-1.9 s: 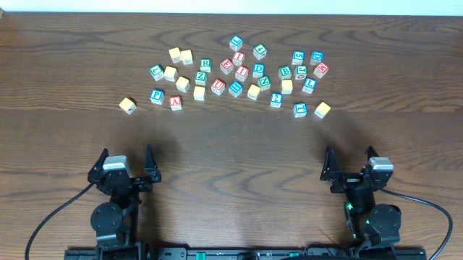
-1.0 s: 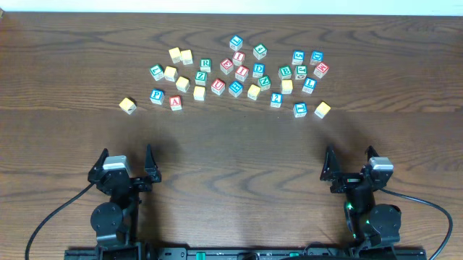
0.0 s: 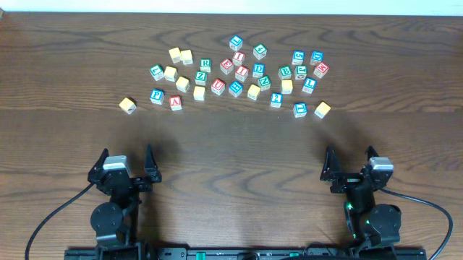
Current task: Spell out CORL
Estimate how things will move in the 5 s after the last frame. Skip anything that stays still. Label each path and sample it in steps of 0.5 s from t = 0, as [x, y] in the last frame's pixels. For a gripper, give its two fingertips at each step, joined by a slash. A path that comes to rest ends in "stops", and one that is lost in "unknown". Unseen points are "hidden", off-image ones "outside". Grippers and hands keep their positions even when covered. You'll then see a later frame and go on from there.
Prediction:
robot's left gripper: [107, 151]/[147, 146] [96, 134]/[139, 129] [102, 75]/[143, 73] [148, 32]/[187, 36] [167, 43]/[204, 49] [179, 81]/[205, 82] [185, 85]/[205, 87] [190, 89]/[210, 91] [193, 92]/[208, 93] [195, 92]/[205, 93] [194, 81]/[208, 81]

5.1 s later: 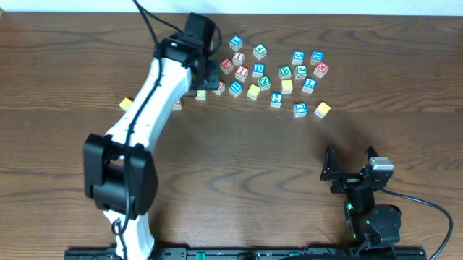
robot's left gripper: [196, 79]/[212, 80] [192, 82]/[212, 83] [191, 83]/[210, 84] [194, 81]/[209, 82] [191, 83]/[207, 84] [192, 89]/[207, 89] [192, 90]/[203, 90] [194, 92]/[202, 92] [207, 105]/[216, 106] [208, 120]/[216, 121] [205, 120]/[217, 121]

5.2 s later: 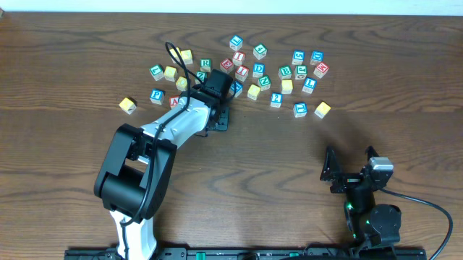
robot's left gripper: [204, 120]/[217, 122] [210, 76]/[230, 79] [236, 72]/[253, 80] [245, 79]/[259, 89] [248, 83]/[262, 92] [250, 84]/[260, 91] [249, 85]/[259, 92] [249, 86]/[258, 92] [244, 75]/[253, 78] [242, 79]/[259, 86] [243, 85]/[256, 91]

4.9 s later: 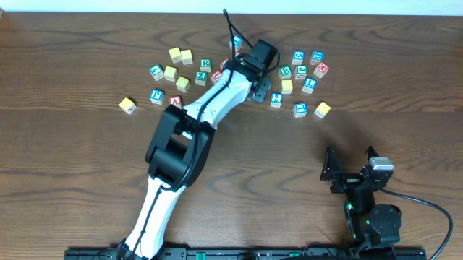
yellow O block: [250, 92] hidden hidden [231, 114] [229, 122] stops
robot's left gripper: [243, 83]/[258, 90] [246, 87]/[254, 90] [243, 78]/[252, 82] [226, 110]/[235, 111] [224, 119]/[232, 119] [222, 119]/[233, 120] [221, 109]/[234, 111] [170, 78]/[187, 77] [146, 82]/[163, 79] [137, 87]/[170, 82] [136, 88]/[171, 82]
robot's right gripper: [329, 147]/[366, 147] [329, 147]/[366, 147] [329, 147]/[366, 147] [329, 147]/[366, 147] [329, 147]/[366, 147] [329, 147]/[366, 147] [329, 147]/[366, 147] [329, 147]/[366, 147] [333, 143]/[371, 143] [339, 110]/[383, 108] [317, 60]/[357, 57]

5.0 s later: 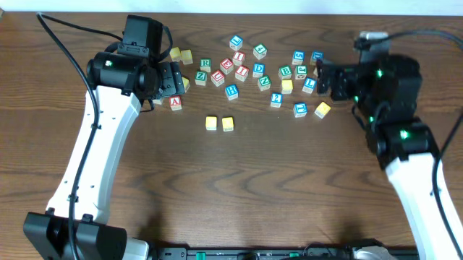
green R block: [205, 65] [205, 65] [205, 65] [205, 65] [205, 65] [205, 65] [205, 65] [206, 64] [206, 63] [205, 52] hidden
robot's left gripper: [136, 88]/[171, 82] [135, 87]/[172, 81] [150, 64]/[184, 61] [171, 39]/[199, 38] [190, 52]/[213, 53] [195, 58]/[213, 58] [197, 59]/[212, 59] [201, 63]/[213, 63] [202, 63]/[211, 63] [194, 38]/[204, 38] [217, 70]/[228, 72]
robot's right gripper: [317, 60]/[357, 57] [295, 55]/[330, 48] [287, 66]/[317, 57] [284, 85]/[312, 79] [284, 91]/[313, 85] [285, 93]/[314, 87] [285, 94]/[315, 89] [286, 94]/[316, 89] [286, 94]/[316, 89] [289, 90]/[319, 84] [321, 73]/[354, 75]

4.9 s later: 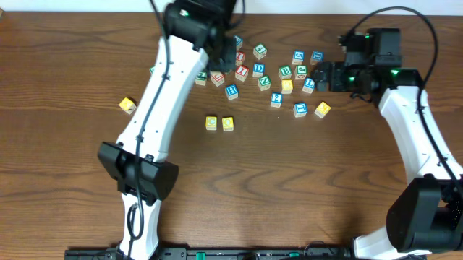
green R block: hidden [243, 108] [244, 120] [240, 123] stops
robot's left gripper: [209, 63]/[220, 65] [238, 102]/[247, 103] [239, 121]/[247, 121] [234, 120]/[242, 119] [231, 122]/[243, 121] [225, 107]/[243, 106] [155, 78]/[176, 73] [123, 83]/[144, 76] stops
robot's right gripper: [314, 74]/[346, 74] [329, 74]/[361, 77] [329, 75]/[361, 78] [329, 75]/[361, 78] [328, 76]/[361, 79] [329, 74]/[360, 77] [325, 58]/[352, 62] [317, 63]/[337, 69] [307, 71]/[324, 76] [305, 78]/[318, 82] [306, 84]/[316, 86]

